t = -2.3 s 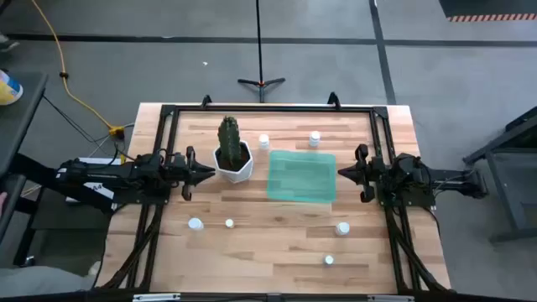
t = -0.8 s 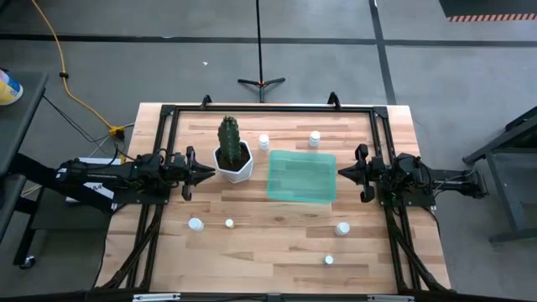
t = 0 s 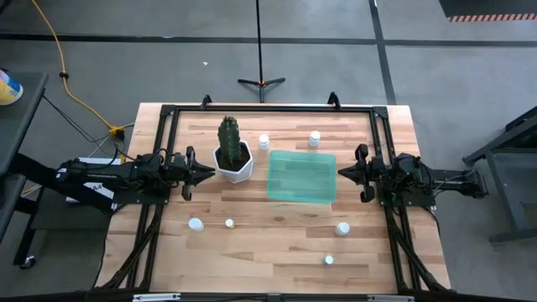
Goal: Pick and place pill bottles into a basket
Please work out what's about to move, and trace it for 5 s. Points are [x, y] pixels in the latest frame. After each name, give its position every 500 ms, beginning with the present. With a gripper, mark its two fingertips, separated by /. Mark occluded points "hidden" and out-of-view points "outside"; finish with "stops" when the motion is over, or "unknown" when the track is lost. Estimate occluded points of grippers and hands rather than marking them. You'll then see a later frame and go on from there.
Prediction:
robot's right gripper: [339, 172]/[339, 172] [339, 172]/[339, 172] [339, 172]/[339, 172] [339, 165]/[339, 165] [351, 149]/[349, 147] [342, 148]/[343, 142] [326, 136]/[332, 131] [315, 135]/[321, 134] [312, 133]/[322, 129] [310, 132]/[322, 128] [307, 135]/[319, 131]

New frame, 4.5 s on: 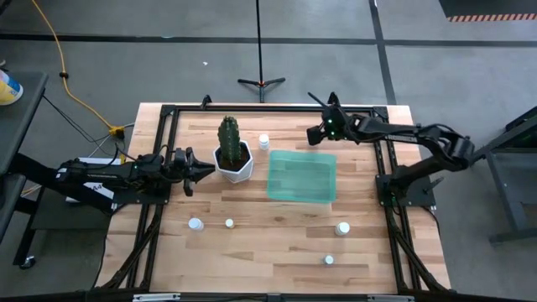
robot's right gripper: [310, 132]/[322, 128] [307, 135]/[319, 131] [308, 136]/[319, 132] [309, 137]/[319, 134] [309, 138]/[318, 135] [312, 137]/[319, 134] [311, 137]/[319, 134] [309, 136]/[318, 133] [308, 141]/[315, 138] [305, 138]/[312, 136] [305, 139]/[311, 137]

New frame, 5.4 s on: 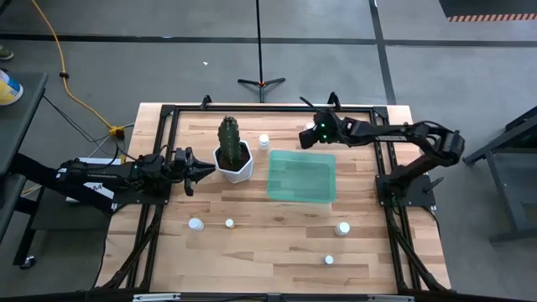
white pill bottle: [311, 130] [311, 143] [318, 158] [319, 165] [319, 166] [309, 168] hidden [301, 174] [303, 173] stops
robot's right gripper: [304, 134]/[310, 132] [306, 149]/[312, 145] [317, 164]/[322, 160] [320, 169]/[325, 165] [318, 172]/[323, 169] [318, 174]/[322, 171] [298, 163]/[304, 157] [285, 169]/[293, 164] [291, 170]/[301, 162] [295, 172]/[305, 166] [299, 172]/[306, 167]

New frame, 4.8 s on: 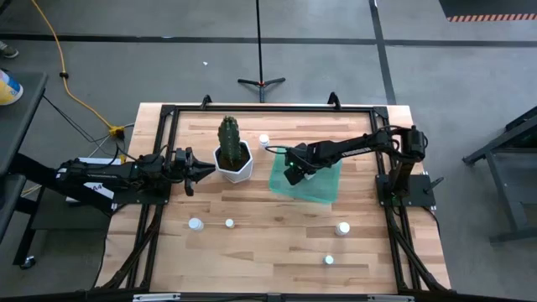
white pill bottle: [307, 171] [307, 172] hidden [286, 161] [287, 156] [285, 152] [283, 154] [283, 156] [286, 158] stops
robot's right gripper: [298, 172]/[307, 166] [298, 171]/[304, 167] [281, 160]/[287, 155] [279, 162]/[284, 156] [282, 160]/[286, 154] [277, 153]/[281, 147] [275, 155]/[279, 149] [275, 156]/[279, 149] [274, 158]/[279, 149] [273, 155]/[278, 147] [281, 152]/[285, 143]

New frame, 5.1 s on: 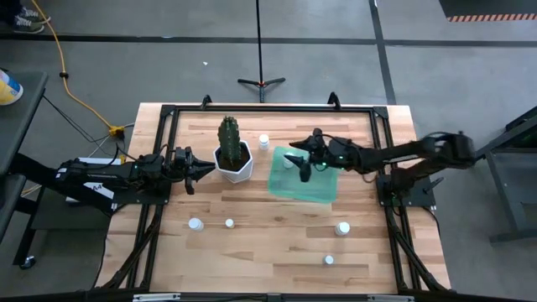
robot's right gripper: [285, 155]/[289, 145] [315, 185]/[315, 172] [334, 218]/[332, 206] [349, 235]/[347, 226] [342, 236]/[340, 221] [340, 234]/[340, 219] [342, 236]/[341, 221] [342, 232]/[342, 224] [326, 219]/[326, 210] [312, 179]/[313, 170] [317, 166]/[319, 158]

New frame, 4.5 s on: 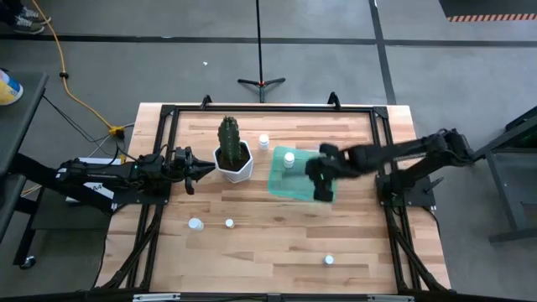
robot's right gripper: [312, 179]/[313, 170] [317, 166]/[319, 158] [321, 171]/[323, 162] [321, 171]/[323, 161] [308, 156]/[312, 142] [307, 207]/[305, 191] [327, 254]/[320, 237] [329, 271]/[322, 255] stops

